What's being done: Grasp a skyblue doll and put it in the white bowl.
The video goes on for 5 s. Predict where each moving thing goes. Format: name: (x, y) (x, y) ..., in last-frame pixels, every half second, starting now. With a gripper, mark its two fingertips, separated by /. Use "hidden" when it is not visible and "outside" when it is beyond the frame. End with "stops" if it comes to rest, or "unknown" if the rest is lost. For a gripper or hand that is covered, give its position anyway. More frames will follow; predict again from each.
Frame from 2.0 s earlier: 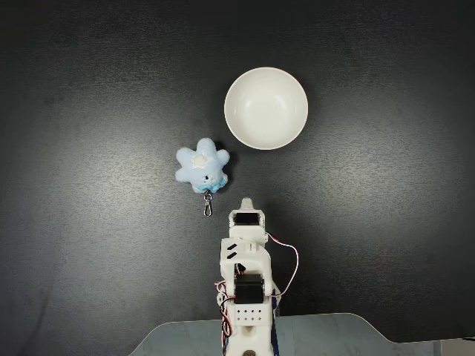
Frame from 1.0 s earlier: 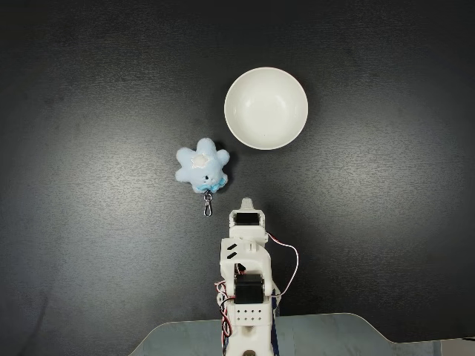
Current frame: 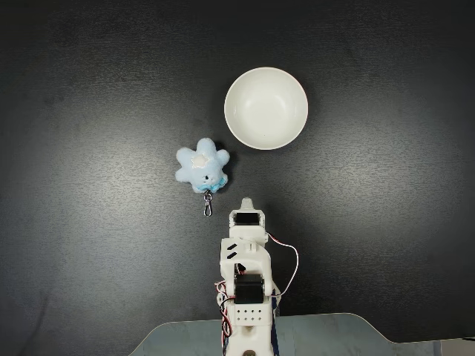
white robot gripper: (247, 199)/(247, 202) (246, 179)/(246, 182) (246, 162)/(246, 165) (223, 181)/(225, 185) (199, 200)/(203, 204) (190, 203)/(206, 212) (145, 180)/(207, 211) (143, 170)/(208, 203) (158, 151)/(217, 188) (170, 140)/(226, 179) (171, 155)/(229, 189)

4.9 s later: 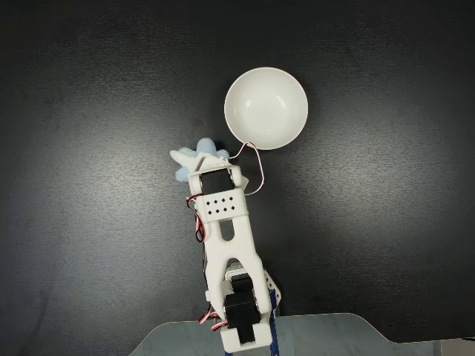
sky-blue plush doll: (202, 168) (202, 168) (202, 168) (202, 168) (202, 167) (208, 167) (212, 159) (218, 133) (255, 115) (271, 107) (261, 98)
white robot gripper: (171, 153)/(229, 189) (171, 162)/(229, 191) (169, 154)/(225, 182) (170, 154)/(224, 178) (175, 149)/(225, 174) (195, 154)/(225, 172) (209, 153)/(223, 162) (219, 126)/(227, 135) (261, 108)/(262, 118) (279, 101)/(278, 112) (269, 93)/(270, 104)

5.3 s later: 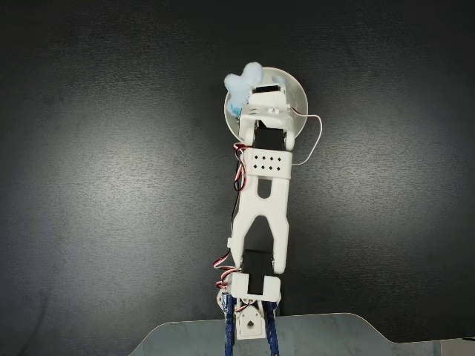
sky-blue plush doll: (255, 93) (255, 119) stops
white robot gripper: (263, 88)/(264, 99) (261, 40)/(262, 100) (284, 45)/(276, 106) (304, 73)/(282, 133) (254, 172)/(251, 191) (247, 183)/(247, 188) (246, 186)/(246, 190) (246, 194)/(246, 197) (246, 201)/(246, 204) stops

